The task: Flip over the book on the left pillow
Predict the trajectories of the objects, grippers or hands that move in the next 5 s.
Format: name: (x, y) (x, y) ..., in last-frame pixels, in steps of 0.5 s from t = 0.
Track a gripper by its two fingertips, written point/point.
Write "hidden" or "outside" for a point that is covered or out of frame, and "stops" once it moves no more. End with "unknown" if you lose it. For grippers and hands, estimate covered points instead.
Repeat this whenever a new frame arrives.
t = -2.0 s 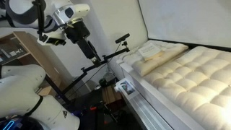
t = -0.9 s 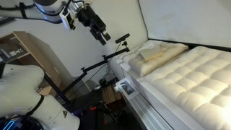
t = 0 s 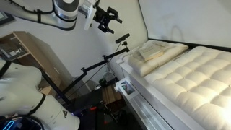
cream paperback book: (151, 52) (151, 52) (151, 52) (151, 52) (151, 52) (151, 52) (151, 52) (151, 52) (153, 51) (155, 50) (155, 49)
gripper: (121, 22)/(114, 32) (122, 24)/(115, 35) (124, 38)/(116, 48) (129, 44)/(122, 54) (133, 33)/(128, 44) (133, 34)/(128, 45) (141, 47)/(135, 56) (146, 53)/(140, 61) (149, 49)/(144, 58) (151, 49)/(148, 56) (150, 48)/(148, 51)

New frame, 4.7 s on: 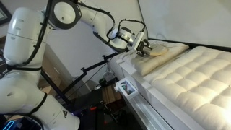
cream paperback book: (156, 50) (153, 48) (156, 48) (160, 49) (162, 49) (160, 45) (158, 41) (160, 39) (162, 36) (163, 37) (165, 39)
gripper: (151, 49)/(149, 54) (147, 47)/(146, 50) (146, 42)/(144, 45) (155, 45)/(154, 48) (158, 48)/(156, 51) (156, 45)/(154, 48) (155, 37)/(152, 39) (158, 40)/(155, 41) (161, 40)/(158, 40) (160, 42)/(157, 41) (163, 44)/(160, 43)

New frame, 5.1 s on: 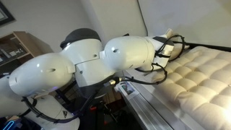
cream paperback book: (166, 39) (165, 38) (164, 37) (163, 37) (163, 37) (160, 37) (146, 35) (141, 36) (155, 37) (164, 43) (166, 49)
gripper: (163, 44)/(160, 43) (163, 41)/(160, 40) (159, 39)/(156, 39) (162, 42)/(159, 41) (162, 42)/(159, 41) (161, 42)/(158, 41) (147, 41)/(144, 40) (136, 40)/(133, 39) (156, 44)/(153, 42) (156, 47)/(149, 43) (151, 54)/(142, 48)

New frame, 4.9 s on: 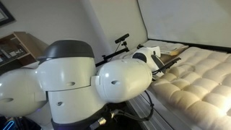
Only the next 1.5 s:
cream paperback book: (167, 49) (161, 52) (155, 56) (154, 55)
large cream tufted cushion: (195, 84) (191, 88) (187, 91) (187, 91)
gripper: (152, 53)/(143, 47) (140, 59)/(131, 53) (135, 61)/(126, 56) (139, 46)/(130, 44)

